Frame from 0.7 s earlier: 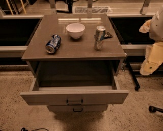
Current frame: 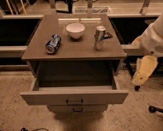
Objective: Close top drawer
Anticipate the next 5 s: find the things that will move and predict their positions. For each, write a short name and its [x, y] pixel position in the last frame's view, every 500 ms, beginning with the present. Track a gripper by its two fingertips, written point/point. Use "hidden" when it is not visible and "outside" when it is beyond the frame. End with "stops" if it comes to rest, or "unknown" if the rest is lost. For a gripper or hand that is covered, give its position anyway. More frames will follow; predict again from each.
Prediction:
robot gripper with yellow fingers: [132, 45]/[134, 84] [121, 72]/[123, 98] [109, 100]/[111, 112] [101, 121]/[102, 124] [97, 118]/[98, 121] [97, 118]/[98, 121] [97, 117]/[99, 120] [96, 108]/[97, 111] [96, 105]/[96, 107] [95, 104]/[96, 107] [97, 96]/[96, 114]

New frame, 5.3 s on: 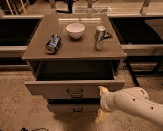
grey top drawer with black handle: [75, 77] [75, 77] [75, 77] [75, 77] [75, 76] [75, 74] [75, 71] stops
robot gripper with yellow fingers: [99, 87]/[97, 122] [97, 91]/[96, 117] [93, 97]/[93, 110] [92, 95]/[93, 100] [92, 91]/[92, 99] [93, 86]/[93, 103] [95, 79]/[94, 109] [92, 80]/[94, 106] [90, 83]/[92, 97] [91, 78]/[93, 99] [92, 72]/[94, 102]

